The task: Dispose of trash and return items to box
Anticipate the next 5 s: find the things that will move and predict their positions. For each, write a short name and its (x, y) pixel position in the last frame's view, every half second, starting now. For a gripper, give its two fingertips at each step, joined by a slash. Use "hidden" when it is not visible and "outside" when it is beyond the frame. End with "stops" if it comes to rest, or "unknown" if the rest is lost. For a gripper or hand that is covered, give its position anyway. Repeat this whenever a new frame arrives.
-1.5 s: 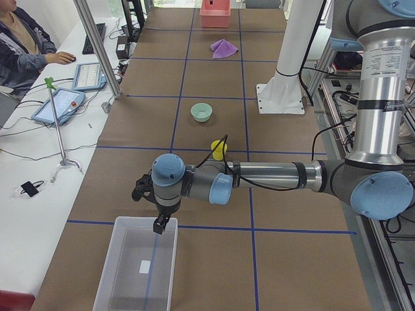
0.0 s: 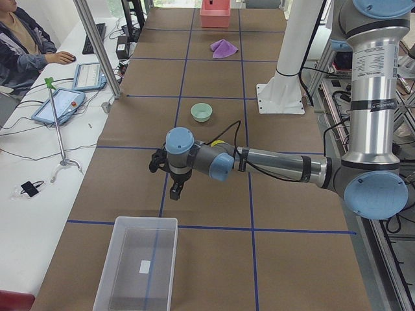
yellow cup: (219, 150) (219, 150) (219, 150) (219, 150) (219, 150) (216, 151) (200, 156) (185, 166) (174, 192) (162, 217) (152, 238)
robot's left gripper: (184, 181)/(191, 164) (200, 159)/(204, 143) (210, 157)/(213, 142) (215, 160)/(217, 146) (215, 162)/(216, 150) (219, 152)/(220, 151) (207, 148)/(207, 148) (177, 174)/(178, 174) (148, 212)/(148, 212) (145, 243)/(145, 242) (150, 247)/(150, 247)
robot's right gripper: (212, 5)/outside (212, 5)/outside (212, 6)/outside (212, 6)/(212, 0) (212, 6)/(212, 0) (212, 6)/(212, 1) (210, 10)/(211, 4) (210, 22)/(212, 16) (210, 30)/(212, 23) (211, 32)/(213, 25) (212, 33)/(213, 26)

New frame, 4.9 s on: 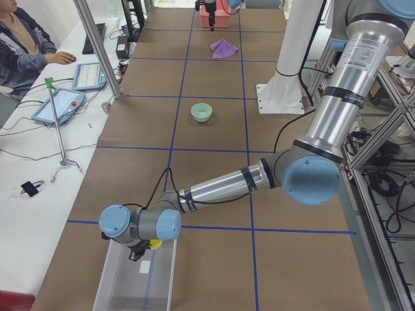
pale green bowl: (201, 112) (201, 112) (201, 112) (201, 112) (201, 112) (201, 112) (201, 112) (201, 112) (201, 112) (200, 111) (184, 101)
purple cloth: (224, 49) (224, 49) (224, 49) (224, 48) (223, 47) (223, 46) (218, 30) (213, 15) (212, 8) (211, 1) (216, 6)
robot's left gripper: (149, 248)/(149, 247) (149, 245)/(151, 242) (135, 228)/(143, 210) (146, 183)/(150, 163) (170, 152)/(171, 136) (189, 140)/(188, 126) (200, 128)/(199, 116) (202, 126)/(200, 115) (203, 125)/(201, 116) (201, 118)/(201, 117) (188, 108)/(188, 108)
robot's right gripper: (212, 33)/(213, 26) (214, 36)/(214, 29) (217, 41)/(217, 34) (220, 45)/(220, 38) (221, 48)/(221, 41) (220, 41)/(220, 40) (215, 21)/(215, 20) outside outside outside outside

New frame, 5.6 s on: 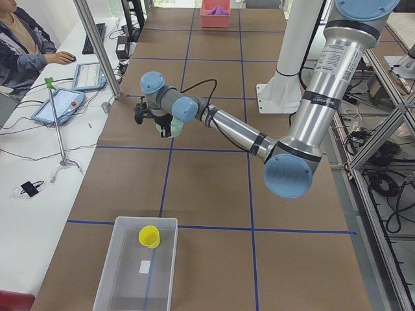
pale green bowl: (169, 126) (156, 173) (148, 219) (144, 255) hidden hidden hidden (145, 275) stops
robot's left gripper: (168, 138)/(168, 138) (146, 191)/(147, 191) (139, 251)/(140, 250) (138, 275)/(138, 274) (140, 286)/(140, 285) (136, 286)/(136, 286) (141, 286)/(141, 285) (141, 287)/(141, 273) (128, 264)/(129, 244) (138, 212)/(141, 192) (171, 178)/(174, 160)
robot's right gripper: outside (214, 1)/outside (213, 6)/(213, 0) (213, 9)/(214, 3) stops

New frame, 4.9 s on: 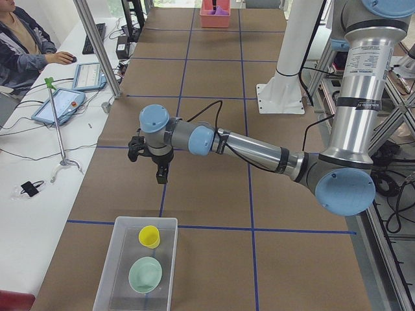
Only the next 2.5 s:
robot's left gripper: (168, 180)/(171, 161) (181, 181)/(184, 162) (186, 183)/(189, 164) (187, 192)/(194, 173) (188, 192)/(195, 173) (193, 192)/(199, 172)

